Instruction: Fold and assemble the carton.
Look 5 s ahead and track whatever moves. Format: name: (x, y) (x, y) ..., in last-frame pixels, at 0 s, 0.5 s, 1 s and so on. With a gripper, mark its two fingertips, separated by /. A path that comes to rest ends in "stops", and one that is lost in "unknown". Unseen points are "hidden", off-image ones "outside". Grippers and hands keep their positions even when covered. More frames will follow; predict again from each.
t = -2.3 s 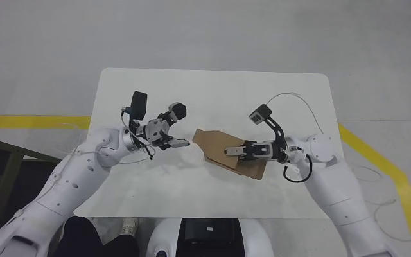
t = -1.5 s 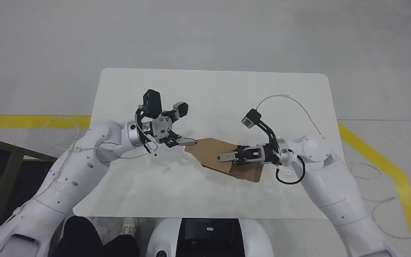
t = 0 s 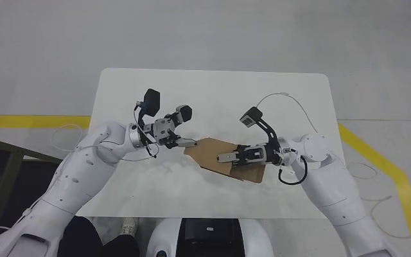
brown cardboard carton: (225, 159) (226, 159) (227, 159) (228, 159) (228, 159) (227, 158) (226, 160) (225, 162) (221, 163) (213, 160) (210, 154)
robot's left gripper: (191, 109)/(196, 145) (195, 111)/(199, 146) (198, 115)/(202, 151) (202, 116)/(204, 152) (205, 116)/(208, 153) (207, 116)/(209, 153) (194, 111)/(199, 145) (188, 123)/(194, 159) (181, 130)/(187, 167) (177, 130)/(184, 168) (181, 135)/(188, 171)
robot's right gripper: (217, 158)/(217, 159) (217, 159)/(217, 159) (220, 156)/(220, 156) (220, 155)/(220, 155) (220, 156)/(219, 156) (219, 156)/(219, 156) (219, 159)/(219, 159) (220, 167)/(220, 167) (207, 163)/(207, 163) (199, 160)/(199, 160) (210, 139)/(210, 150)

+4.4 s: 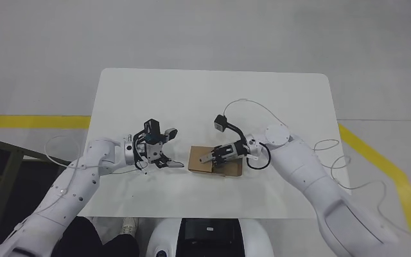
brown cardboard carton: (214, 161) (210, 154) stops
robot's left gripper: (177, 130)/(183, 167) (179, 133)/(187, 169) (186, 139)/(195, 176) (183, 130)/(194, 164) (191, 129)/(198, 166) (193, 129)/(200, 167) (192, 129)/(200, 165) (194, 129)/(201, 166) stops
robot's right gripper: (200, 160)/(200, 161) (206, 141)/(207, 150) (233, 127)/(224, 135) (252, 135)/(238, 138) (237, 155)/(234, 155) (232, 159)/(234, 156) (220, 174)/(226, 170) (215, 167)/(222, 165) (211, 157)/(213, 157) (203, 151)/(205, 153) (217, 146)/(218, 147)

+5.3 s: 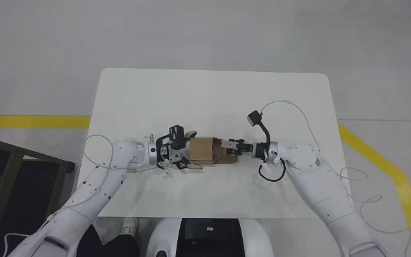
robot's right gripper: (222, 144)/(224, 146) (216, 149)/(215, 146) (215, 146)/(213, 149) (210, 147)/(207, 151) (208, 145)/(203, 151) (226, 136)/(222, 140) (224, 149)/(221, 154) (213, 149)/(210, 151) (205, 150)/(202, 153) (204, 150)/(200, 153) (211, 147)/(208, 151)

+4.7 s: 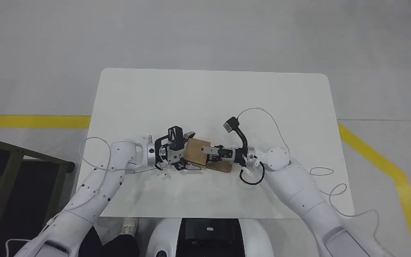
brown cardboard carton: (205, 155) (207, 154) (207, 154) (207, 154) (206, 153) (204, 152) (199, 152) stops
robot's right gripper: (204, 149)/(200, 153) (217, 146)/(217, 150) (229, 156)/(236, 159) (226, 161)/(232, 166) (225, 155)/(227, 162) (224, 149)/(222, 157) (215, 146)/(212, 152) (209, 149)/(208, 155) (205, 154)/(206, 157) (205, 159)/(206, 160) (206, 160)/(209, 162)

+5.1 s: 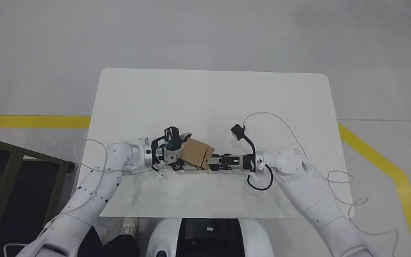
robot's left gripper: (191, 134)/(197, 171) (191, 134)/(197, 171) (191, 134)/(197, 171) (191, 134)/(197, 171) (191, 134)/(197, 171) (191, 135)/(197, 171) (192, 135)/(198, 171) (182, 127)/(191, 163) (153, 104)/(170, 136) (121, 76)/(149, 98) (117, 74)/(146, 96)
robot's right gripper: (207, 161)/(209, 162) (207, 160)/(209, 161) (204, 159)/(206, 160) (201, 155)/(206, 157) (207, 158)/(209, 158) (204, 164)/(204, 164) (201, 161)/(201, 161) (209, 157)/(216, 158) (208, 160)/(222, 152) (207, 161)/(222, 148) (184, 188)/(198, 170)

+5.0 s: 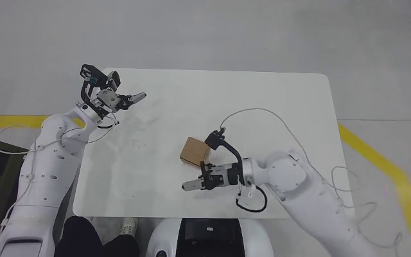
brown cardboard carton: (195, 153) (195, 152) (195, 148) (195, 148) (196, 146) (198, 137) (197, 136) (197, 136) (197, 135) (195, 128) (194, 119)
robot's right gripper: (184, 188)/(198, 170) (174, 197)/(192, 183) (188, 172)/(207, 162) (186, 177)/(207, 163) (177, 179)/(196, 167) (188, 166)/(209, 147) (197, 165)/(218, 136) (193, 159)/(215, 130) (191, 154)/(214, 128) (192, 149)/(210, 130) (199, 122)/(214, 107)

